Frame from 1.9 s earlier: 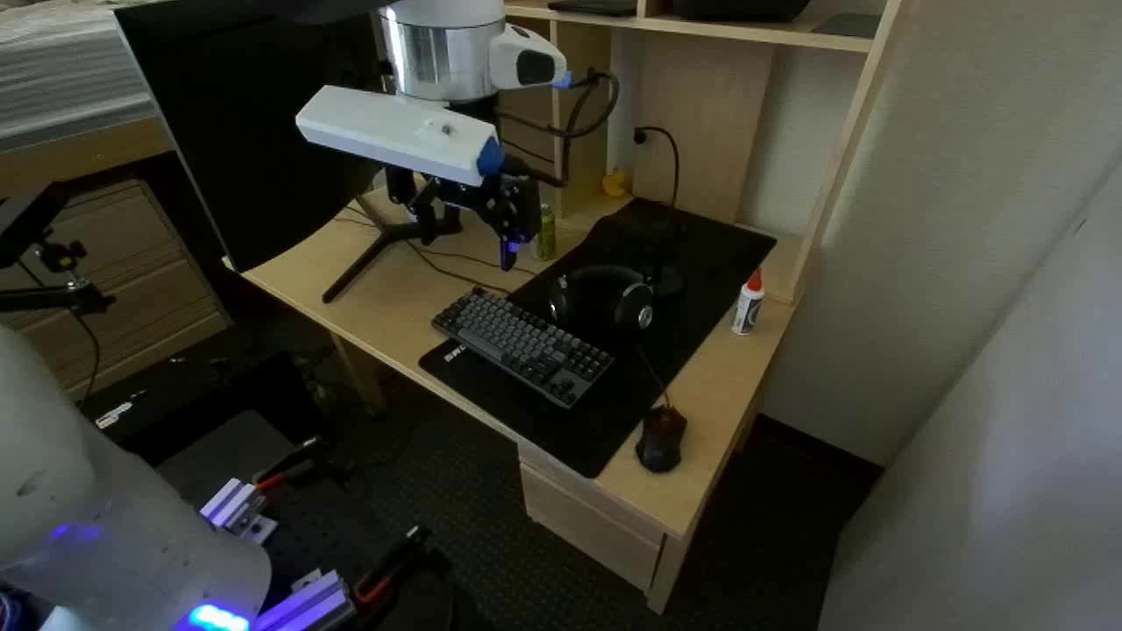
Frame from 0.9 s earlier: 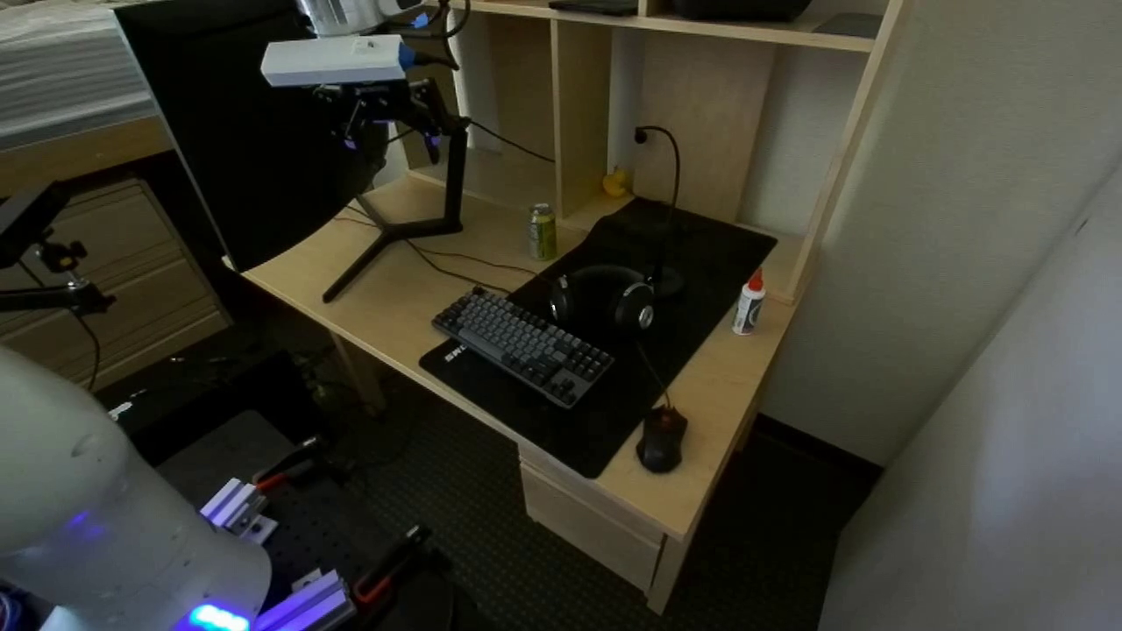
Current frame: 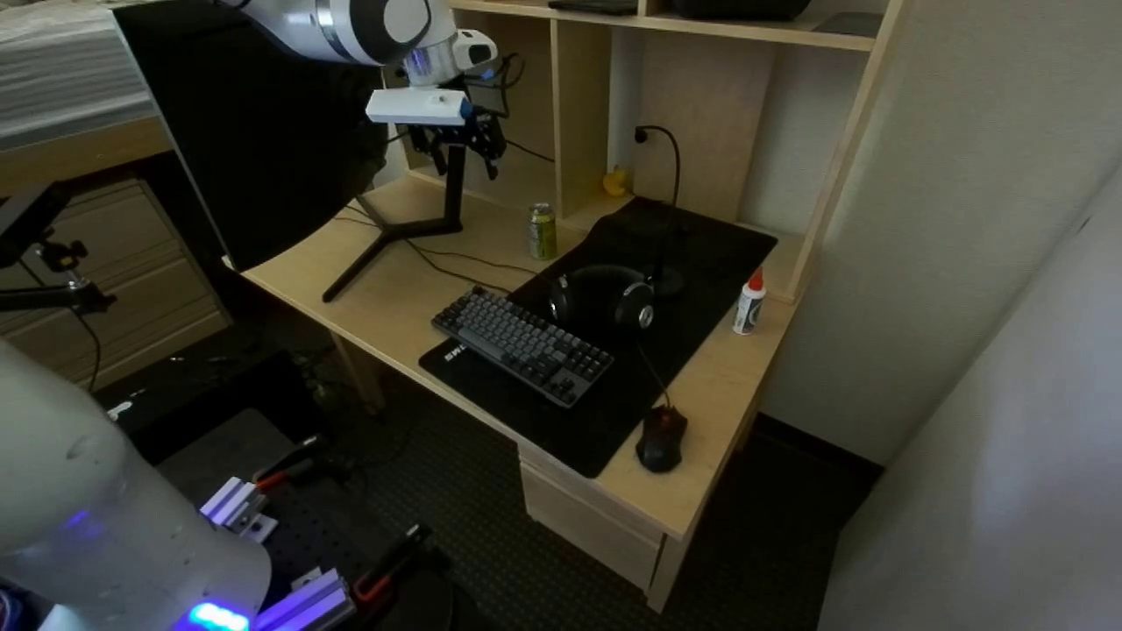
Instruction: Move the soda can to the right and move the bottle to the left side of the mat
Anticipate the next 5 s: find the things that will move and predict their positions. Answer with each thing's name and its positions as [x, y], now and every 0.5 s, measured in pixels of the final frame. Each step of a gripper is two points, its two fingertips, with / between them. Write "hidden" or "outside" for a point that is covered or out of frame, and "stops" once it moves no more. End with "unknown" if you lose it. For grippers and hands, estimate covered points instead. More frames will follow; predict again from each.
gripper: [493, 174]/[446, 172] [493, 175]/[447, 172] [514, 185]/[475, 180] [518, 201]/[480, 194] [536, 202]/[503, 194] [538, 201]/[505, 192] [545, 212]/[515, 202] [547, 219]/[519, 208] [550, 218]/[523, 206] stops

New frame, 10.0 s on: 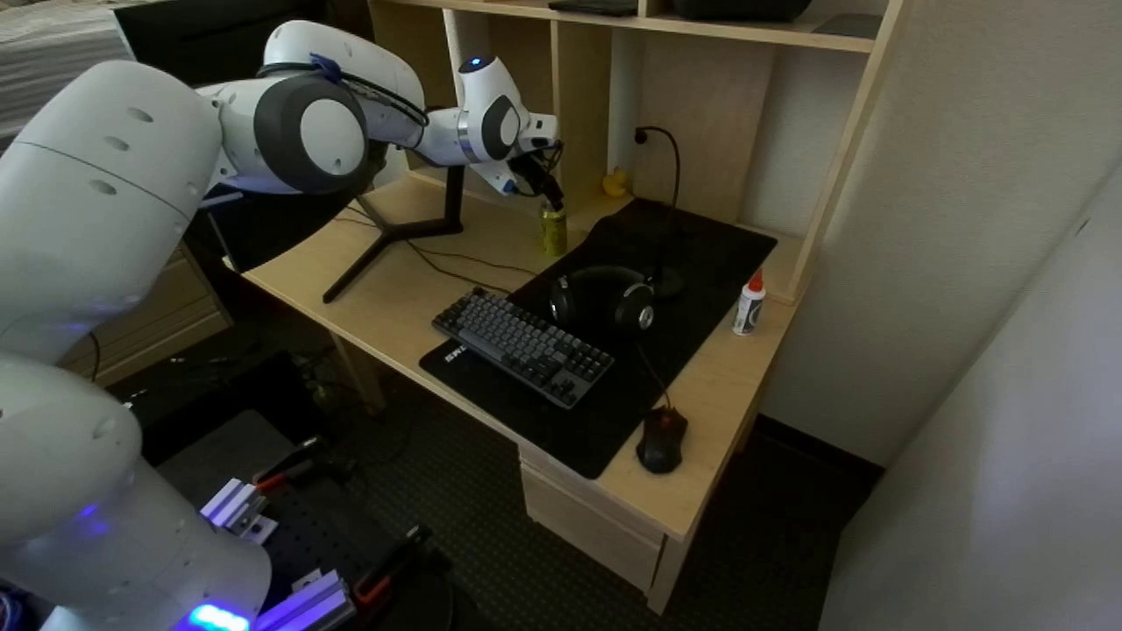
yellow soda can: [554, 230] [554, 230] [554, 230] [554, 230] [554, 230] [554, 230] [554, 230] [554, 225] [562, 197] [569, 169] [590, 185]
gripper: [559, 206]/[538, 190] [588, 196]/[569, 177] [573, 213]/[555, 193] [571, 216]/[553, 195] [562, 220]/[545, 199] [562, 226]/[544, 206] [561, 233]/[544, 213] [562, 228]/[549, 214] [571, 195]/[555, 184] [582, 162]/[564, 156] [601, 177]/[583, 169]

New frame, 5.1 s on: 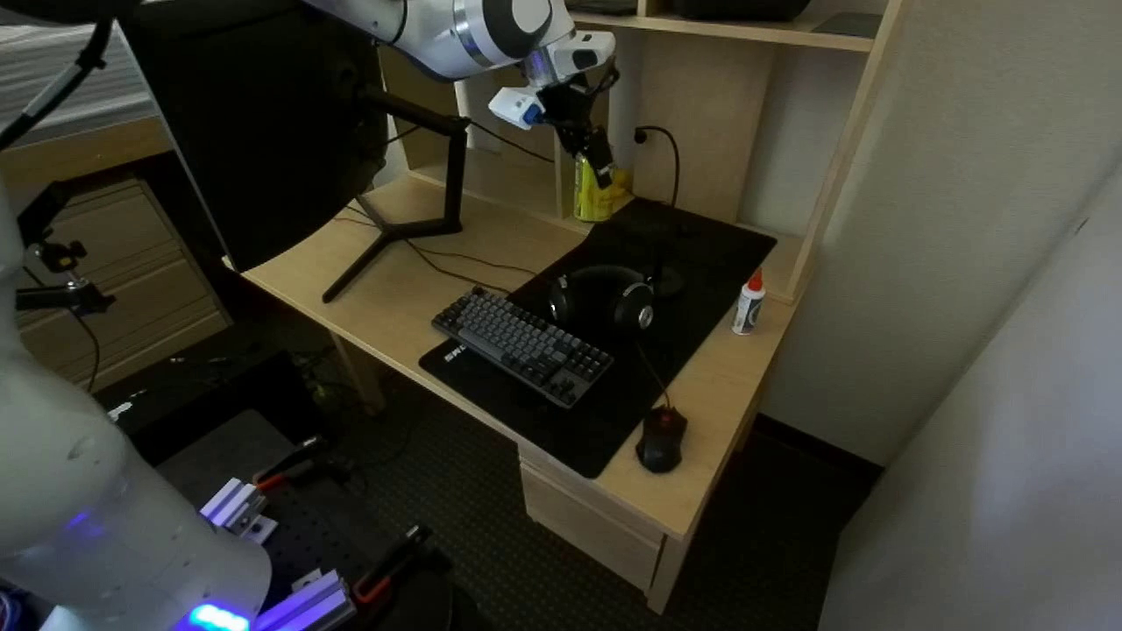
yellow soda can: [593, 188] [630, 222] [668, 260] [684, 293] [689, 307] [701, 329] [713, 352] [719, 360] stops
gripper: [607, 184]/[589, 175] [645, 235]/[630, 219] [677, 267]/[672, 247] [681, 305]/[690, 284] [685, 320]/[699, 299] [701, 345]/[721, 325] [706, 362]/[728, 342] [710, 370]/[735, 350] [705, 344]/[739, 317] [704, 282]/[739, 249] [694, 254]/[729, 219]

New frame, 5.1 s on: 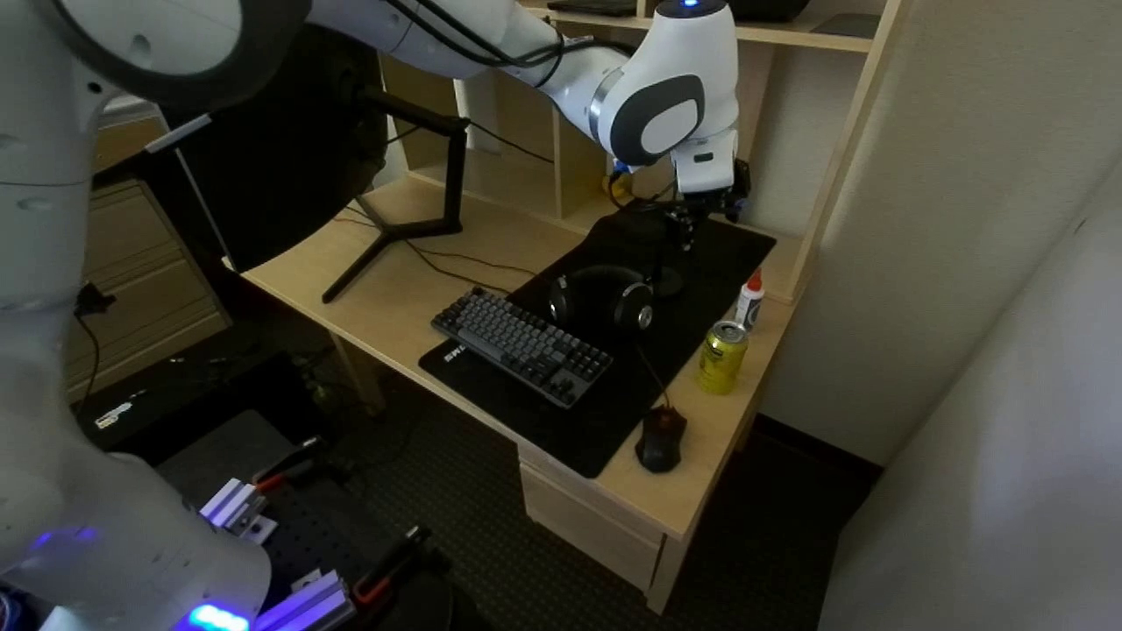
gripper: [694, 254]/[731, 221] [698, 252]/[743, 230] [710, 254]/[756, 233] [750, 265]/[803, 252] [738, 275]/[791, 275] [722, 279]/[772, 281] [715, 295]/[761, 301] [720, 295]/[766, 304] [723, 293]/[768, 303] [724, 293]/[769, 303] [732, 295]/[766, 302]

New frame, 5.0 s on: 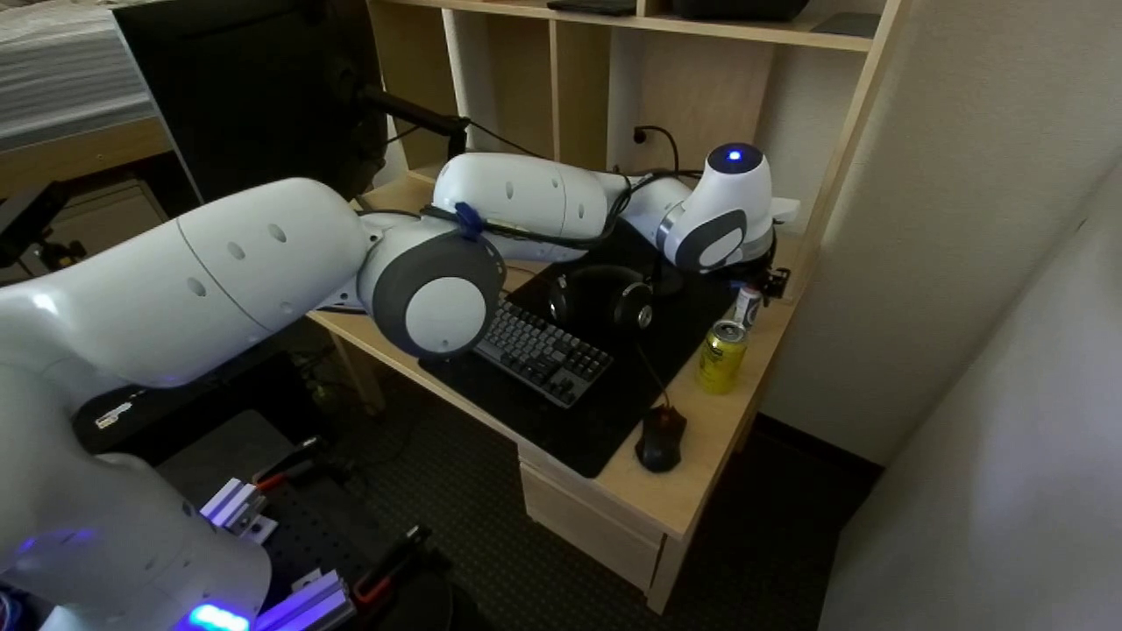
white bottle with red cap: [749, 303] [747, 297] [756, 259] [749, 208] [737, 188] [675, 117] [635, 89] [526, 112] [479, 114] [484, 161] [491, 177]
gripper: [732, 295]/[766, 302] [738, 297]/[760, 301] [746, 257]/[770, 258] [736, 200]/[762, 196] [727, 191]/[752, 186] [662, 107]/[684, 98] [635, 80]/[656, 70] [513, 107]/[526, 99] [473, 102]/[483, 93] [475, 164]/[485, 155] [485, 177]/[495, 168]

